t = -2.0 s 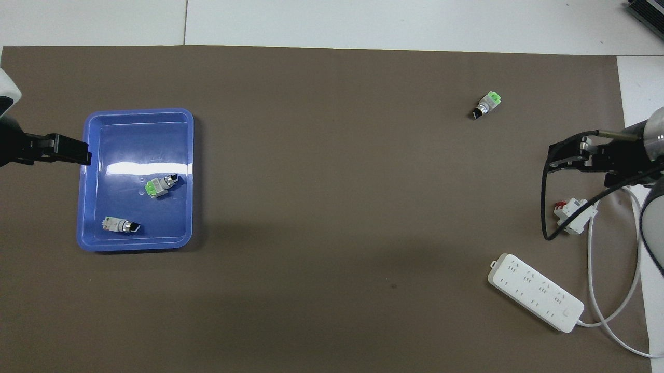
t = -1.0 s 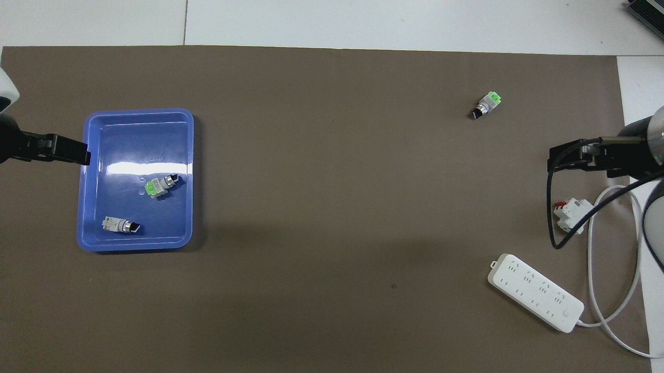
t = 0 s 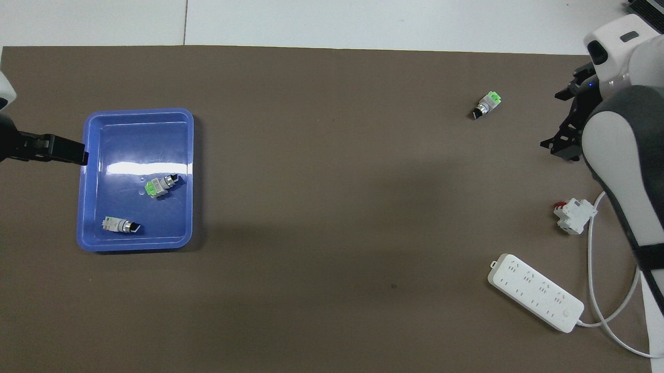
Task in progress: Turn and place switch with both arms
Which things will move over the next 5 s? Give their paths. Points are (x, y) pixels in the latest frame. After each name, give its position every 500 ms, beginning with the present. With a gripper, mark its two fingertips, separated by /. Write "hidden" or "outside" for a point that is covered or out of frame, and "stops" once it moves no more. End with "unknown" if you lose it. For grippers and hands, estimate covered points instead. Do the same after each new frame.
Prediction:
green and silver rotary switch: (488, 105) (488, 105) (488, 105) (488, 105) (488, 105) (488, 105) (488, 105) (487, 114) (469, 126) (424, 154) (393, 175)
robot's left gripper: (84, 158)/(30, 155) (82, 159)/(27, 157) (85, 162)/(30, 159) (89, 164)/(36, 161) (91, 164)/(39, 162) (93, 166)/(41, 164) (95, 167)/(44, 165) (113, 168)/(67, 169) (165, 156)/(131, 163) (242, 146)/(214, 153) (294, 163)/(268, 164)
robot's right gripper: (560, 99)/(546, 144) (520, 84)/(537, 125) (498, 90)/(527, 119) (495, 89)/(524, 114) (484, 84)/(510, 107) (481, 82)/(502, 108) (483, 96)/(501, 118) (483, 106)/(491, 119) (468, 120)/(473, 136) (425, 152)/(429, 170) (382, 170)/(385, 190)

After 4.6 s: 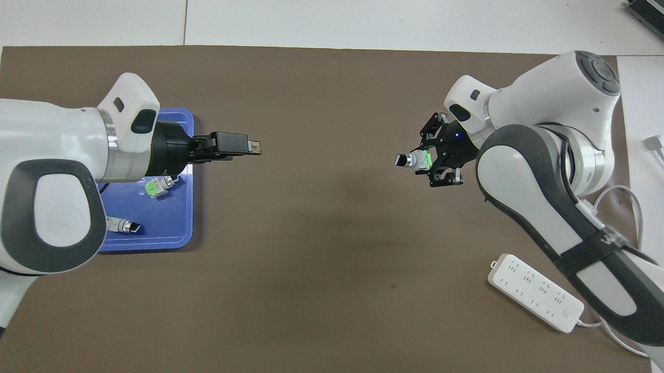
green and silver rotary switch: (414, 160) (388, 179) (362, 198) (340, 214) (340, 214) (340, 214) (341, 215) (341, 216) (343, 218) stops
robot's left gripper: (260, 147)/(233, 153) (297, 166)/(272, 165) (314, 175)/(295, 173) (293, 204)/(278, 198) (302, 206)/(287, 200) (314, 203)/(299, 195) (323, 204)/(310, 196) (324, 205)/(311, 197) (327, 208)/(316, 201) (325, 211)/(317, 207) (320, 212)/(319, 211)
robot's right gripper: (414, 155)/(418, 173) (376, 176)/(380, 196) (348, 202)/(352, 224) (344, 206)/(348, 229) (344, 207)/(348, 229) (344, 207)/(348, 229) (345, 207)/(349, 230) (345, 208)/(349, 230) (346, 210)/(350, 232) stops

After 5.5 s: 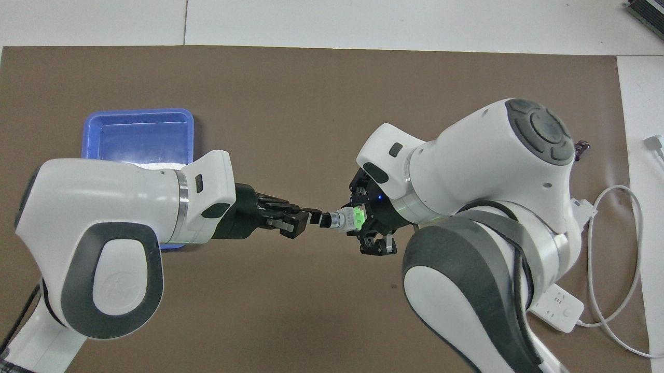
robot's left gripper: (319, 215)/(319, 215) (314, 216)/(313, 215) (313, 218)/(297, 210) (327, 223)/(312, 215) (325, 220)/(313, 213) (324, 213)/(314, 207) (325, 213)/(322, 211) (326, 214)/(322, 212) (325, 213)/(321, 213) stops

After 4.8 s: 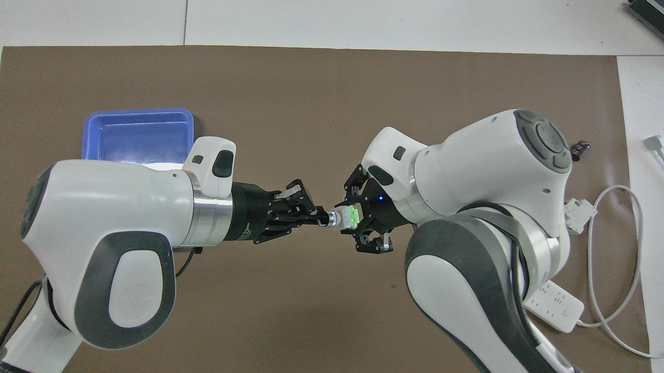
green and silver rotary switch: (339, 218) (338, 219) (337, 218) (333, 216) (312, 207) (266, 184) (201, 167) (137, 170) (120, 192) (119, 197) (125, 198)
robot's left gripper: (323, 212)/(320, 215) (320, 215)/(318, 220) (318, 215)/(318, 221) (313, 213)/(314, 219) (295, 205)/(295, 210) (257, 184)/(257, 189) (186, 159)/(185, 164) (117, 162)/(114, 166) (108, 185)/(104, 187) (114, 193)/(110, 195) (107, 180)/(89, 186)
robot's right gripper: (340, 209)/(344, 231) (339, 211)/(343, 233) (339, 210)/(343, 232) (336, 207)/(339, 229) (336, 198)/(342, 235) (351, 183)/(357, 233) (389, 155)/(388, 204) (432, 133)/(416, 179) (483, 116)/(448, 151) (542, 108)/(491, 122) (568, 135)/(513, 134)

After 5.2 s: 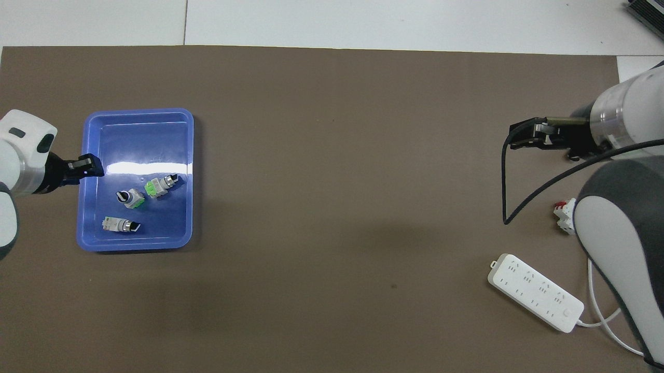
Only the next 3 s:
robot's left gripper: (100, 169)/(77, 177) (80, 160)/(54, 168) (81, 166)/(48, 171) (72, 153)/(14, 160) (65, 154)/(7, 161) (73, 174)/(17, 179) (70, 170)/(12, 174)
robot's right gripper: (571, 151)/(516, 143) (570, 169)/(515, 159) (571, 177)/(516, 168) (572, 177)/(517, 168) (575, 173)/(521, 165) stops

